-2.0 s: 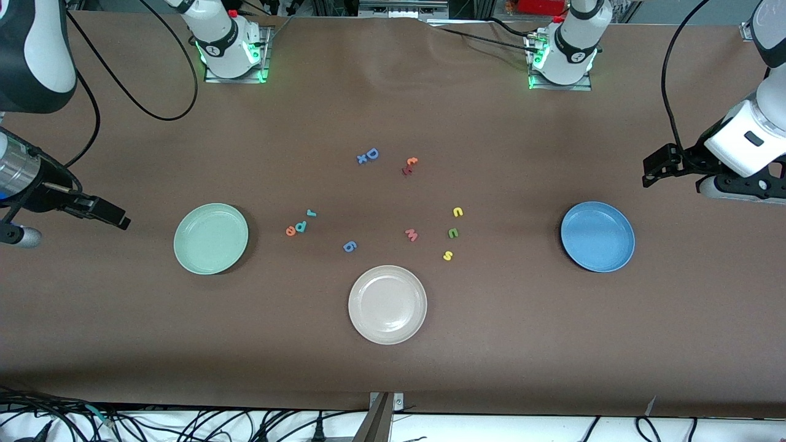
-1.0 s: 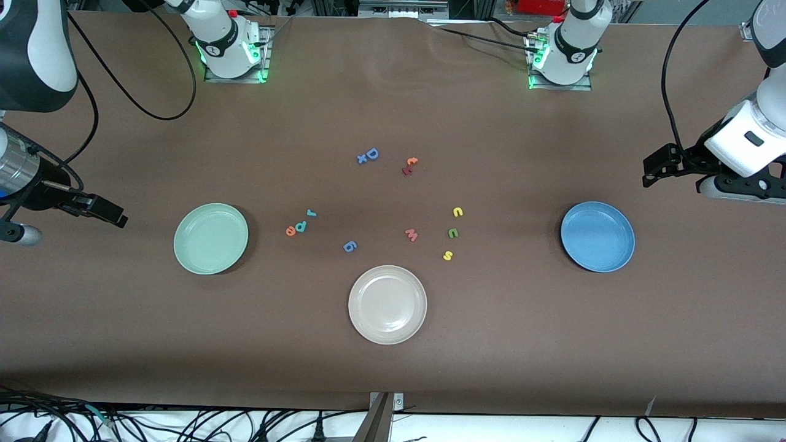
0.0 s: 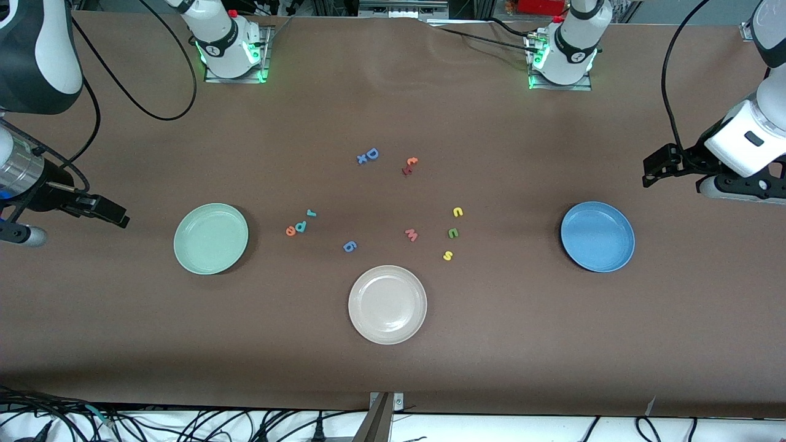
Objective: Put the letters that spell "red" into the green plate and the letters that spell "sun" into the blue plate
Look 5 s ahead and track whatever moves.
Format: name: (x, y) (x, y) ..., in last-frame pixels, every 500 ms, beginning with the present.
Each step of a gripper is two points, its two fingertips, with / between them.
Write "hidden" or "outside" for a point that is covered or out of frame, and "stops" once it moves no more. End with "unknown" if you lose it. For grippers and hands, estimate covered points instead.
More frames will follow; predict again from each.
robot's right gripper: (84, 213)/(125, 223) (84, 213)/(125, 223) (84, 213)/(125, 223) (84, 213)/(125, 223) (85, 213)/(126, 223) (85, 212)/(126, 221) (89, 211)/(130, 220) (90, 210)/(131, 220) (90, 210)/(131, 220) (91, 210)/(131, 220) (170, 209)/(203, 228)

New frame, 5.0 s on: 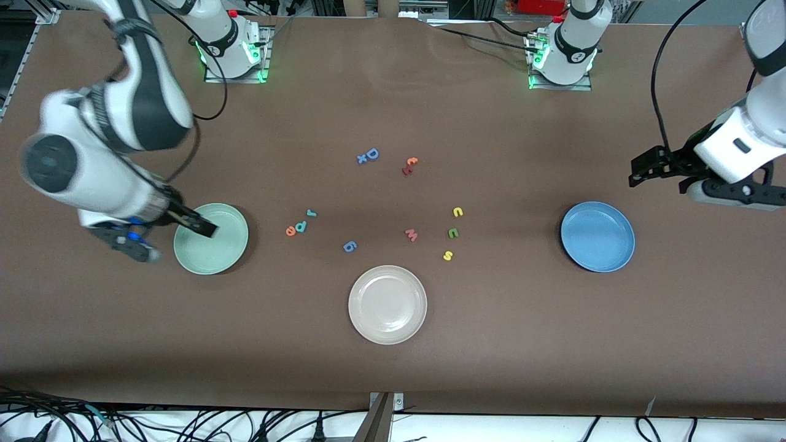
teal letter d: (301, 227) (301, 227) hidden hidden hidden hidden hidden (204, 226) (204, 229) (205, 233) hidden
robot's left gripper: (630, 183)/(678, 188) (574, 203)/(616, 210) (528, 220)/(566, 229) (495, 231)/(530, 237) (473, 228)/(507, 234) (461, 219)/(494, 225) (453, 211)/(485, 217) (449, 206)/(480, 212) (451, 206)/(481, 212) (450, 207)/(478, 211) (450, 207)/(472, 210)
robot's right gripper: (180, 209)/(212, 229) (267, 222)/(289, 245) (293, 223)/(312, 245) (296, 221)/(312, 240) (300, 226)/(308, 235) (301, 227)/(307, 234) (281, 223)/(288, 230) (208, 227)/(218, 233) (196, 230)/(205, 236) (189, 226)/(216, 242) (245, 218)/(268, 238)

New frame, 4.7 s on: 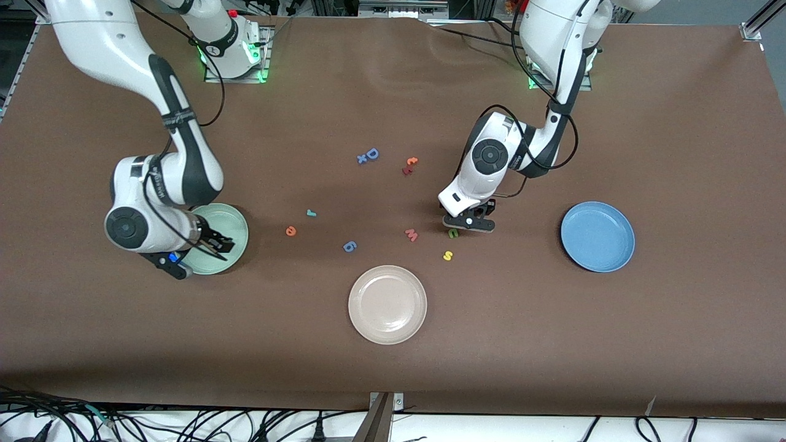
orange letter e: (291, 231) hidden hidden hidden hidden hidden hidden hidden hidden hidden (221, 235)
robot's left gripper: (451, 207)/(475, 211) (451, 208)/(469, 210) (453, 208)/(464, 210) (454, 208)/(463, 210) (459, 214)/(469, 215) (489, 216)/(499, 218) (540, 223)/(550, 227) (602, 228)/(612, 232) (599, 221)/(609, 226) (597, 217)/(623, 228) (572, 227)/(603, 239)
robot's right gripper: (204, 222)/(230, 240) (271, 219)/(292, 241) (283, 222)/(302, 242) (287, 227)/(299, 240) (289, 230)/(296, 237) (289, 230)/(295, 236) (254, 224)/(261, 230) (209, 227)/(217, 233) (213, 229)/(227, 239) (249, 212)/(271, 233) (293, 215)/(311, 236)

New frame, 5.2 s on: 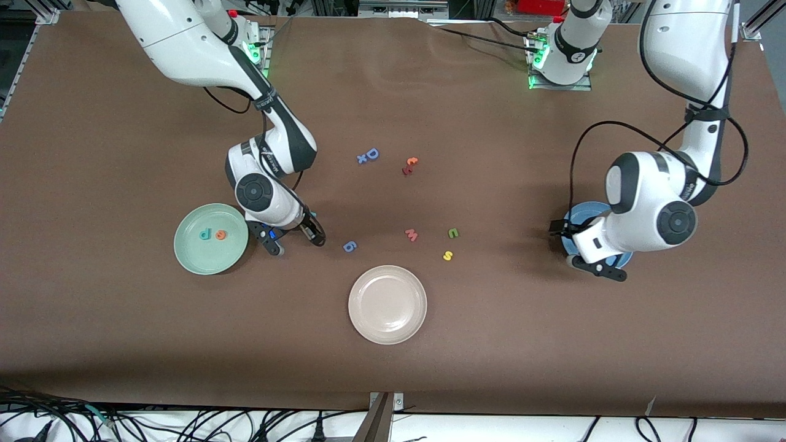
teal letter r: (311, 212) hidden hidden hidden hidden hidden hidden hidden (231, 223) stops
yellow letter s: (447, 255) (447, 255) (447, 255) (447, 255) (447, 255) (447, 255) (447, 255) (447, 257) (447, 270) stops
robot's left gripper: (554, 229)/(586, 239) (493, 226)/(526, 230) (463, 228)/(495, 227) (442, 222)/(474, 222) (440, 226)/(471, 225) (436, 224)/(463, 224) (439, 224)/(459, 224) (445, 226)/(456, 226) (449, 226)/(454, 226) (449, 226)/(454, 226) (447, 231)/(465, 231)
robot's right gripper: (301, 213)/(318, 234) (305, 206)/(323, 227) (308, 210)/(320, 224) (311, 213)/(318, 221) (311, 213)/(318, 221) (308, 211)/(314, 219) (254, 214)/(263, 221) (217, 220)/(226, 226) (210, 219)/(232, 233) (174, 214)/(206, 233) (136, 216)/(170, 234)

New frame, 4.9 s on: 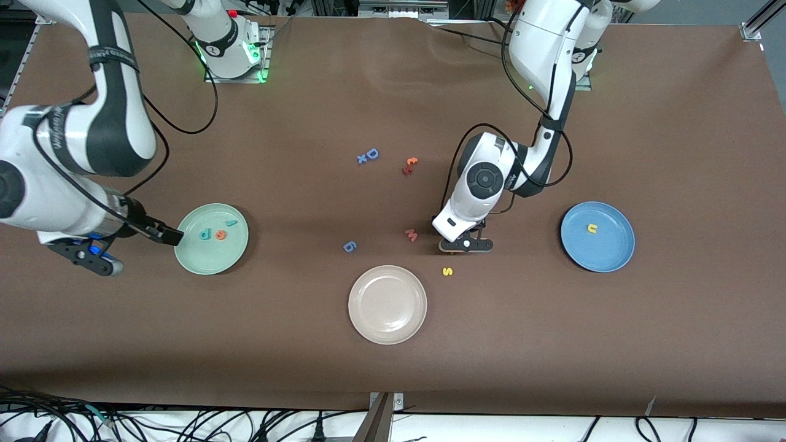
robot's right gripper: (144, 217)/(178, 235) (113, 216)/(149, 231) (82, 212)/(120, 225) (75, 208)/(113, 221) (77, 209)/(116, 220) (63, 190)/(107, 197) (69, 193)/(112, 200) (58, 197)/(101, 206) (65, 202)/(106, 210) stops

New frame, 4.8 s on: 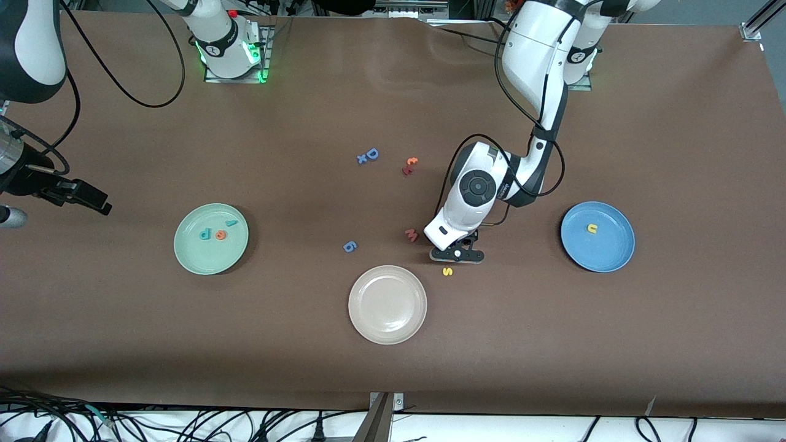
robot's left gripper: (440, 240)/(452, 240) (440, 240)/(451, 241) (441, 240)/(450, 241) (441, 240)/(450, 241) (445, 243)/(454, 244) (445, 244)/(454, 244) (443, 246)/(454, 247) (444, 247)/(455, 248) (444, 250)/(456, 251) (444, 253)/(456, 254) (443, 256)/(462, 257)

